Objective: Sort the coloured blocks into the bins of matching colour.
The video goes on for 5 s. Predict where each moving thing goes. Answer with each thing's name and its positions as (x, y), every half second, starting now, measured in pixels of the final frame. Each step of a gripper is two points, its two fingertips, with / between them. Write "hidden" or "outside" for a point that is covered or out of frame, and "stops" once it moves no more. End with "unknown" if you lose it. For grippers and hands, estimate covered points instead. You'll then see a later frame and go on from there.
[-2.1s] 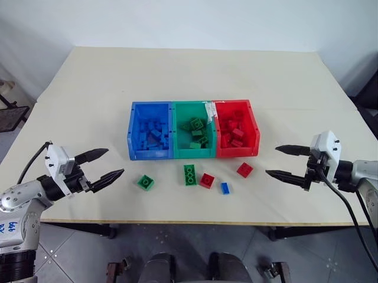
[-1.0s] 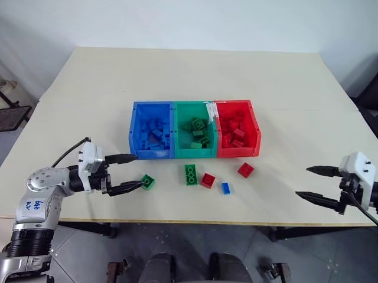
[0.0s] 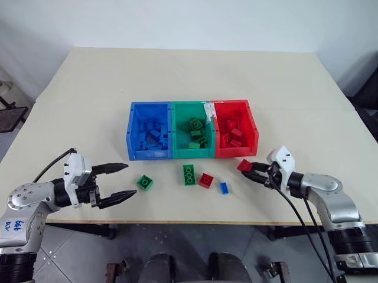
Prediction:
red square block: (245, 167) (240, 136) (230, 125) (226, 126) (226, 126) (225, 126) (224, 126) hidden hidden hidden (219, 126)
small blue block: (225, 188) (225, 188) (225, 188) (225, 188) (225, 188) (225, 185) (224, 181) (196, 160) (161, 142) (147, 135) (149, 135)
left gripper: (129, 166)/(137, 191) (134, 161)/(141, 187) (136, 159)/(143, 185) (134, 161)/(141, 187) (129, 165)/(136, 191) (125, 167)/(133, 193) (122, 167)/(131, 192) (122, 164)/(133, 190) (123, 163)/(134, 188) stops
right gripper: (249, 164)/(241, 172) (245, 134)/(237, 144) (247, 138)/(239, 155) (248, 161)/(241, 185) (234, 176)/(230, 201) (227, 177)/(223, 198) (223, 176)/(220, 188) (195, 148)/(190, 161) (161, 121)/(154, 137) (172, 123)/(164, 144) (229, 155)/(226, 178)

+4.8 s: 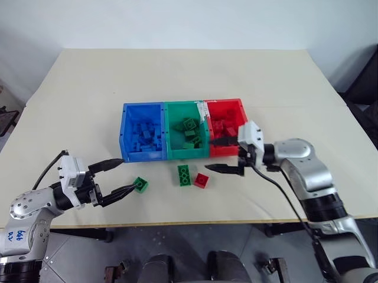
red square block: (201, 180) (204, 180) (206, 180) (205, 179) (229, 137) (232, 138) stops
right gripper: (209, 142)/(204, 166) (260, 173)/(258, 196) (226, 172)/(223, 193) (204, 170)/(201, 187) (234, 133)/(223, 145) (242, 116)/(228, 136) (253, 151)/(246, 175) (252, 165)/(248, 192) (229, 169)/(225, 195) (206, 171)/(200, 194) (192, 167)/(184, 188)

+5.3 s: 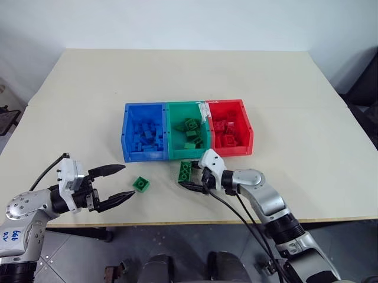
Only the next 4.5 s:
red square block: (219, 126) (217, 126) hidden (217, 126) (219, 126) (221, 126) (223, 126) (227, 126) stops
red square block: (229, 140) (227, 140) (229, 140) (228, 140) (229, 140) (231, 140) (232, 141) (236, 141) stops
long green block: (185, 172) (202, 163) (196, 137) (191, 134) (191, 135) (193, 135) (195, 135) (199, 135) stops
green square block: (141, 185) (140, 185) (141, 184) (140, 185) (141, 185) (142, 184) (144, 183) (160, 158) (186, 126) (193, 133)
left gripper: (126, 166)/(135, 192) (127, 167)/(136, 192) (127, 164)/(137, 188) (114, 168)/(127, 191) (102, 175)/(118, 198) (111, 178)/(128, 200) (138, 175)/(151, 191) (159, 151)/(172, 162) (184, 113)/(200, 127) (180, 115)/(197, 136)
right gripper: (187, 163)/(178, 182) (205, 154)/(196, 175) (193, 115)/(182, 137) (220, 138)/(218, 164) (239, 150)/(242, 177) (242, 146)/(245, 174) (240, 148)/(243, 177) stops

